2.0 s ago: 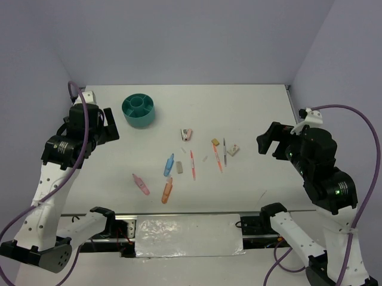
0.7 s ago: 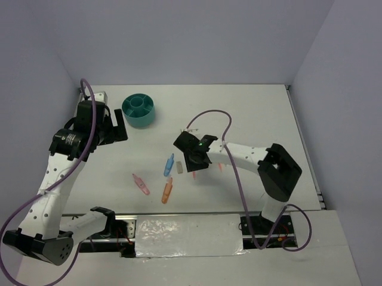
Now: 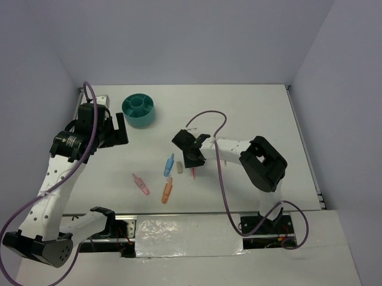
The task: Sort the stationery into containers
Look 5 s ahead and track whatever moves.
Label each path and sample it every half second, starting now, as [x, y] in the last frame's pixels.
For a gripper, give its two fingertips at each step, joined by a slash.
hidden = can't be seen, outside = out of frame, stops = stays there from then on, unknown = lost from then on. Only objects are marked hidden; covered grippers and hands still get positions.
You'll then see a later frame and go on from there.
thin pink highlighter pen: [193, 165] [201, 161] [225, 152] [232, 156] [232, 157] [232, 154] [220, 151] [204, 148] [193, 144] [193, 141] [193, 141]
clear pen cap: hidden hidden [183, 150] [183, 150] [183, 150] [183, 150] [180, 126] [174, 94] [186, 100] [186, 104] [186, 107]
robot's left gripper: [103, 139]/[125, 136] [105, 139]/[127, 136] [167, 143]/[180, 139] [181, 149]/[187, 147] [179, 151]/[185, 149] [180, 150]/[184, 148] [181, 153]/[181, 152] [176, 91]/[177, 91] [188, 101]/[188, 101] [186, 103]/[186, 103] [186, 104]/[186, 105]
robot's right gripper: [190, 166]/[196, 165] [196, 166]/[197, 166] [226, 145]/[227, 145] [233, 157]/[234, 157] [233, 158]/[234, 158] [232, 153]/[233, 153] [227, 153]/[228, 153] [203, 149]/[204, 149] [192, 143]/[193, 143] stops

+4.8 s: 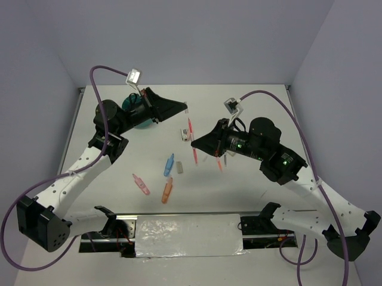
thin pink highlighter pen: [193, 142] [192, 139] [191, 137] [191, 135] [191, 128] [188, 119] [187, 117] [187, 115] [187, 117] [187, 117] [186, 113]
clear pen cap: [186, 107] [187, 107] [187, 107] [187, 108] [186, 106] [185, 97] [185, 95] [186, 93] [185, 95] [184, 96] [185, 92]
robot's left gripper: [186, 105]/[186, 105] [187, 105]/[187, 105] [188, 106]/[188, 106] [188, 106]/[188, 106] [187, 106]/[187, 106] [190, 109]/[190, 109] [190, 108]/[190, 108] [186, 96]/[191, 103] [184, 81]/[189, 84] [187, 89]/[189, 90] [190, 88]/[191, 88]
robot's right gripper: [192, 142]/[193, 142] [192, 140]/[192, 139] [190, 137]/[191, 137] [191, 136]/[192, 136] [190, 130]/[191, 129] [187, 120]/[188, 120] [178, 125]/[181, 121] [177, 123]/[178, 122] [178, 127]/[179, 126] [178, 125]/[179, 124] [177, 121]/[178, 120]

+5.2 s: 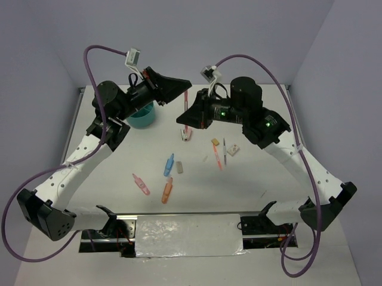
thin pink highlighter pen: [186, 111] [187, 112] [192, 106] [192, 110] [192, 111] [156, 97] [141, 95] [139, 99] [138, 103] stops
clear pen cap: [186, 91] [184, 91] [191, 84] [189, 89] [189, 90] hidden hidden hidden [137, 97] [143, 97] [144, 94]
robot's left gripper: [192, 85]/[193, 85] [188, 85]/[189, 85] [197, 99]/[198, 100] [192, 97]/[197, 100] [194, 101]/[194, 101] [158, 72]/[158, 72] [126, 72]/[126, 72] [129, 79]/[129, 79] [126, 89]/[139, 86] [112, 73]/[133, 67] [125, 120]/[144, 118]
robot's right gripper: [178, 117]/[179, 116] [179, 120]/[180, 119] [183, 114]/[184, 113] [183, 120]/[184, 119] [185, 122]/[186, 121] [208, 121]/[225, 118] [215, 131]/[232, 127] [214, 128]/[232, 124] [214, 128]/[232, 123] [217, 138]/[236, 137] [217, 151]/[226, 150]

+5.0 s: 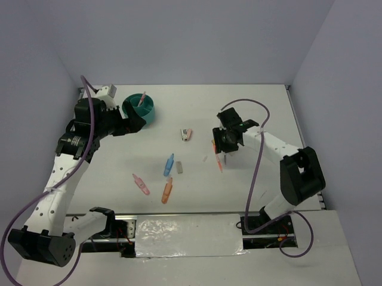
thin orange highlighter pen: [217, 158] [217, 158] [220, 154] [245, 138] [242, 151] [238, 153] [237, 153] [237, 152] [237, 152] [235, 151] [220, 148]
robot's left gripper: [126, 123]/[145, 120] [125, 119]/[144, 119] [131, 127]/[150, 126] [189, 141]/[201, 144] [199, 152]/[208, 156] [201, 154]/[210, 159] [203, 155]/[209, 158] [203, 155]/[208, 158] [204, 156]/[206, 158] [198, 159]/[198, 159] [186, 99]/[186, 99]
robot's right gripper: [217, 153]/[225, 152] [213, 159]/[220, 158] [213, 158]/[213, 158] [245, 137]/[245, 137] [243, 150]/[243, 150] [238, 152]/[238, 152] [237, 152]/[237, 152] [237, 152]/[237, 152] [237, 151]/[237, 151] [235, 149]/[235, 149] [207, 151]/[207, 151]

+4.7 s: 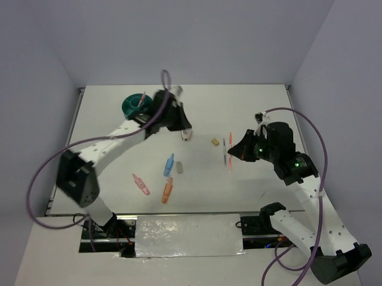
thin orange highlighter pen: [230, 153] [211, 145] [193, 138] [192, 137] [192, 136] [192, 132] [191, 125] [190, 120] [189, 116] stops
clear pen cap: hidden hidden [189, 107] [189, 108] [189, 108] [190, 110] [188, 105] [187, 99] [186, 94] stops
robot's left gripper: [191, 127]/[191, 127] [190, 100]/[190, 100] [188, 102]/[188, 102] [189, 103]/[189, 103] [189, 104]/[189, 104] [189, 104]/[189, 104] [190, 104]/[190, 104] [193, 105]/[193, 105] [195, 103]/[195, 103] [190, 96]/[195, 100] [186, 85]/[190, 88]
robot's right gripper: [230, 151]/[230, 151] [197, 147]/[197, 147] [193, 136]/[193, 136] [192, 136]/[192, 136] [192, 135]/[192, 135] [192, 132]/[192, 132] [192, 126]/[192, 126] [188, 117]/[188, 117] [181, 123]/[183, 122] [181, 124]/[182, 123] [182, 126]/[183, 126]

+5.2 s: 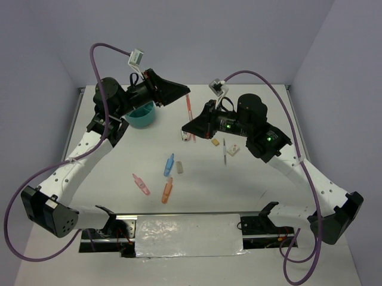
thin orange highlighter pen: [191, 117] [188, 113] [187, 111] [189, 112] [194, 115] [195, 115] [168, 101] [132, 90] [133, 94] [132, 101] [132, 101]
clear pen cap: [187, 96] [185, 92] [182, 91] [183, 93] [189, 97] [191, 99] [175, 90] hidden hidden hidden hidden
robot's left gripper: [188, 87]/[190, 88] [189, 88]/[190, 88] [180, 84]/[181, 84] [191, 95]/[196, 97] [196, 95]/[201, 97] [201, 96]/[201, 96] [158, 74]/[160, 74] [124, 68]/[125, 68] [126, 74]/[127, 74] [119, 90]/[137, 85] [115, 102]/[137, 99]
robot's right gripper: [183, 127]/[184, 126] [181, 123]/[182, 122] [178, 118]/[179, 117] [183, 114]/[184, 113] [189, 124]/[190, 123] [192, 126]/[193, 125] [215, 120]/[233, 115] [219, 131]/[236, 126] [221, 132]/[239, 127] [217, 131]/[235, 128] [220, 146]/[234, 146]

